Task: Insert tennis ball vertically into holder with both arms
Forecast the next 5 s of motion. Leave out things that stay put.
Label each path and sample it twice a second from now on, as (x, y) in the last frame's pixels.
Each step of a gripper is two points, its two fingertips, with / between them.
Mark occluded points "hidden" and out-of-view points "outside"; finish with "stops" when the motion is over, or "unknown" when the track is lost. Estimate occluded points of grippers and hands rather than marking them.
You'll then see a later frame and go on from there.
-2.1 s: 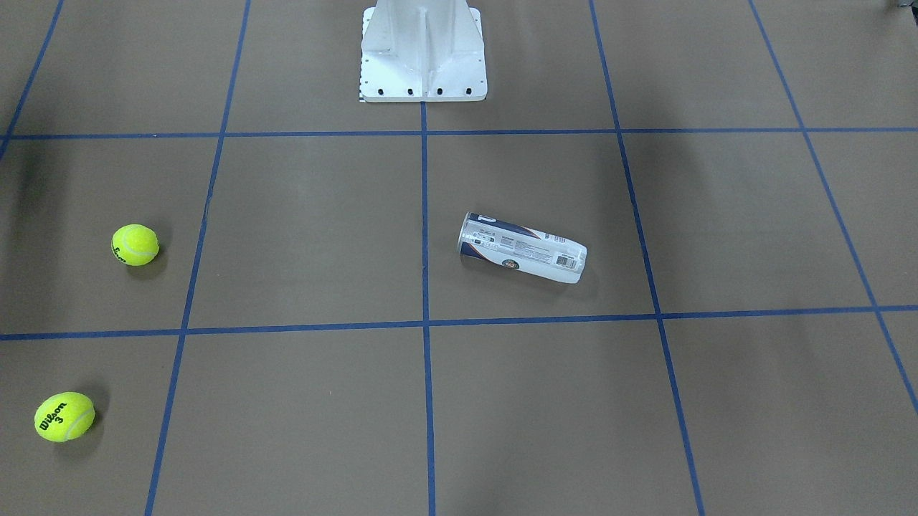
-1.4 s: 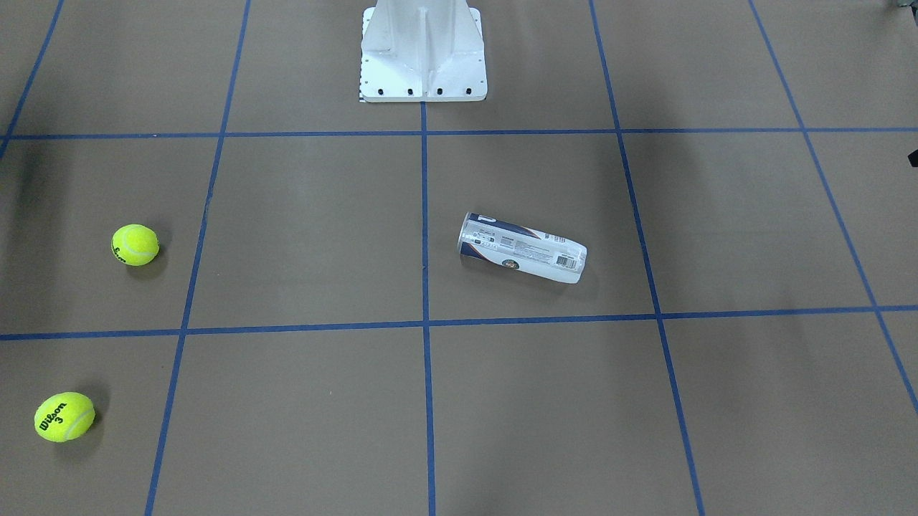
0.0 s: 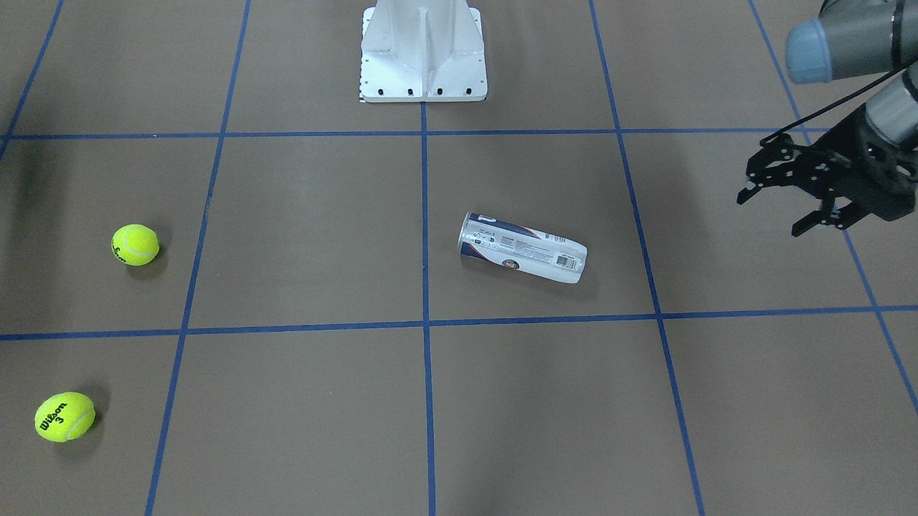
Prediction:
robot's left gripper: (791, 227)/(742, 199) (664, 250)/(615, 212) (584, 247)/(542, 208) (528, 240)/(502, 196) (512, 246)/(510, 201) (502, 238)/(511, 196) (481, 235)/(494, 197) (464, 240)/(477, 202) (462, 248)/(476, 210) (459, 259)/(473, 222) (459, 260)/(472, 223)

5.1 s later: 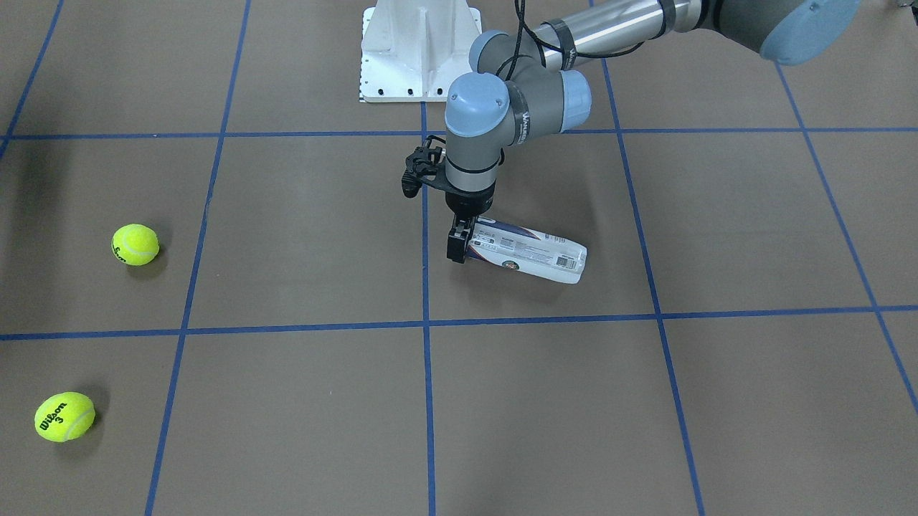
white tennis ball can: (522, 248) (522, 248) (521, 249) (518, 252) (493, 241) (465, 228) (432, 209) (397, 190) (363, 170) (367, 173) (381, 183)
robot's left gripper: (459, 260)/(472, 223) (457, 261)/(469, 224) (457, 261)/(468, 226) (456, 261)/(466, 230) (435, 253)/(445, 222) (396, 231)/(399, 200) (366, 210)/(359, 176) (344, 192)/(327, 157) (331, 164)/(307, 127) (350, 159)/(317, 122) (383, 178)/(347, 144)

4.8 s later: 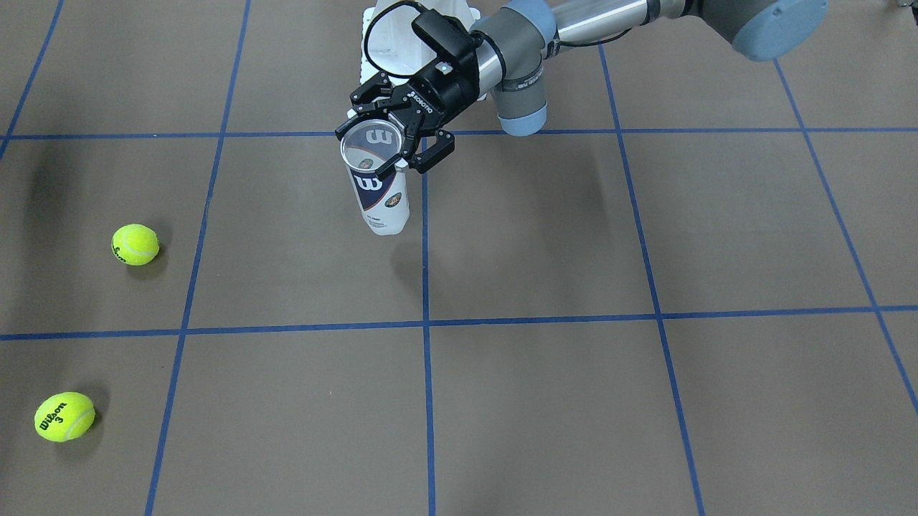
white tennis ball can: (379, 181) (387, 187) (394, 193) (399, 197) (400, 197) (401, 198) (405, 203) (408, 207) (412, 209) (415, 211) (419, 214)
yellow tennis ball: (135, 245) (135, 245) (135, 245) (135, 245) (135, 245) (138, 244) (157, 235) (176, 226) (239, 204) (309, 180) (376, 163)
robot's left gripper: (376, 175)/(340, 140) (396, 187)/(360, 153) (400, 191)/(364, 158) (401, 192)/(365, 159) (401, 193)/(365, 159) (402, 195)/(366, 162) (411, 205)/(376, 172) (414, 209)/(379, 176) (416, 211)/(381, 178) stops
robot's right gripper: outside (4, 250)/outside (98, 241)/(43, 243) (142, 233)/(88, 236) (156, 239)/(103, 242) (159, 249)/(110, 251) (168, 241)/(130, 243) (226, 225)/(185, 223) (290, 199)/(249, 195) (356, 172)/(315, 168) (405, 170)/(364, 166)

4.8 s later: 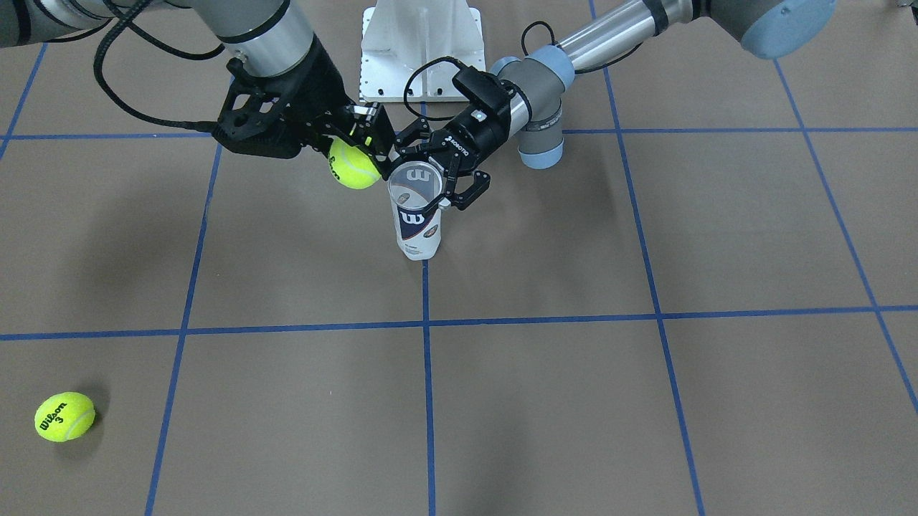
yellow tennis ball: (356, 163) (385, 164) (398, 164) (409, 168) (414, 188) (418, 208) (418, 217) (417, 224) (416, 232) stops
robot's right gripper: (389, 169)/(348, 165) (427, 172)/(385, 167) (435, 173)/(394, 168) (436, 173)/(395, 168) (436, 174)/(395, 169) (444, 174)/(387, 167) (402, 195)/(346, 186) (310, 240)/(252, 228) (232, 298)/(170, 283) (145, 377)/(84, 360) (80, 414)/(16, 398)

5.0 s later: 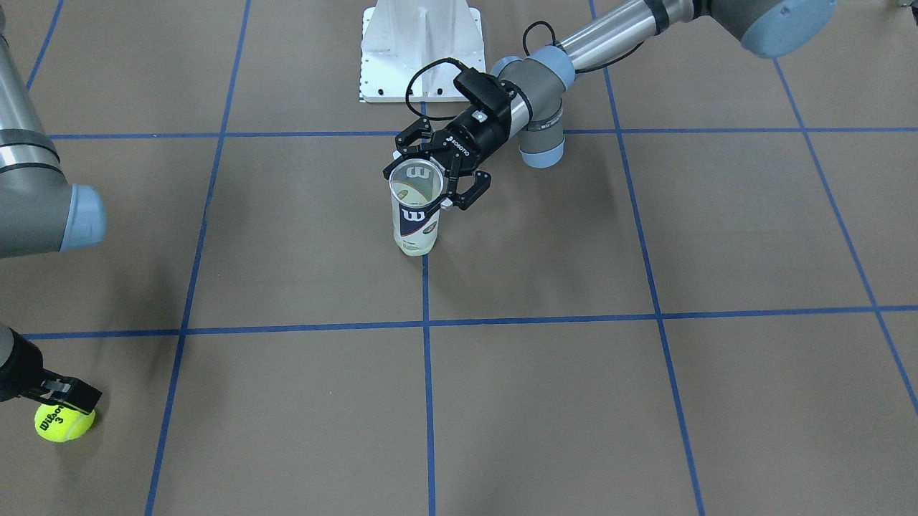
yellow Wilson tennis ball: (65, 417) (63, 417) (61, 416) (74, 402) (92, 384) (125, 355) (235, 275) (344, 194) (389, 164) (404, 172) (410, 192)
robot's right gripper: (81, 413)/(16, 397) (82, 424)/(19, 411) (86, 425)/(26, 414) (80, 426)/(36, 419) (87, 419)/(42, 412) (155, 361)/(114, 351) (313, 236)/(275, 224) (396, 187)/(358, 178) (422, 169)/(383, 162) (432, 163)/(393, 157) (438, 165)/(393, 158)

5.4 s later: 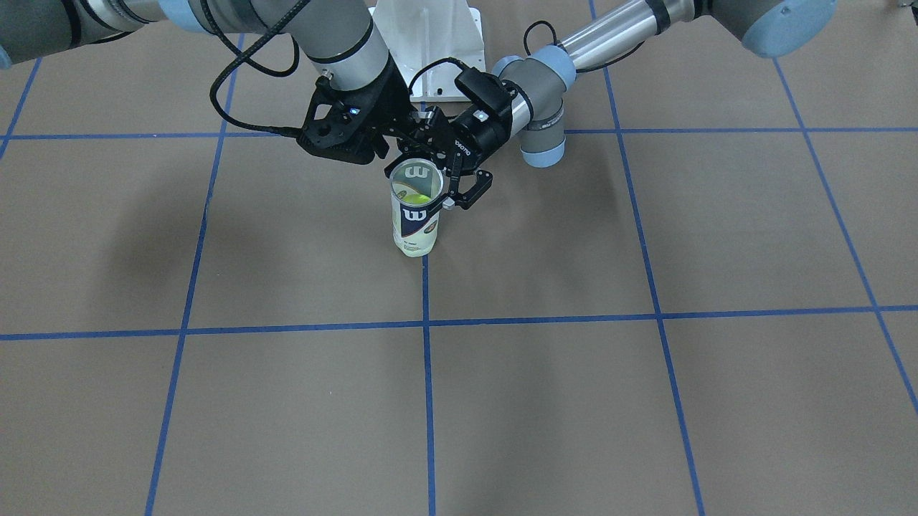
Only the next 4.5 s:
robot's left gripper: (426, 212)/(387, 176) (438, 205)/(397, 166) (523, 167)/(479, 128) (567, 150)/(519, 110) (649, 217)/(586, 187) (758, 289)/(683, 276) (845, 332)/(773, 325) (890, 315)/(828, 314) outside/(879, 281) outside
robot's right gripper: (441, 165)/(386, 156) (404, 190)/(351, 177) (318, 236)/(265, 220) (246, 267)/(191, 251) (152, 295)/(90, 282) (65, 308)/outside (24, 315)/outside outside outside outside

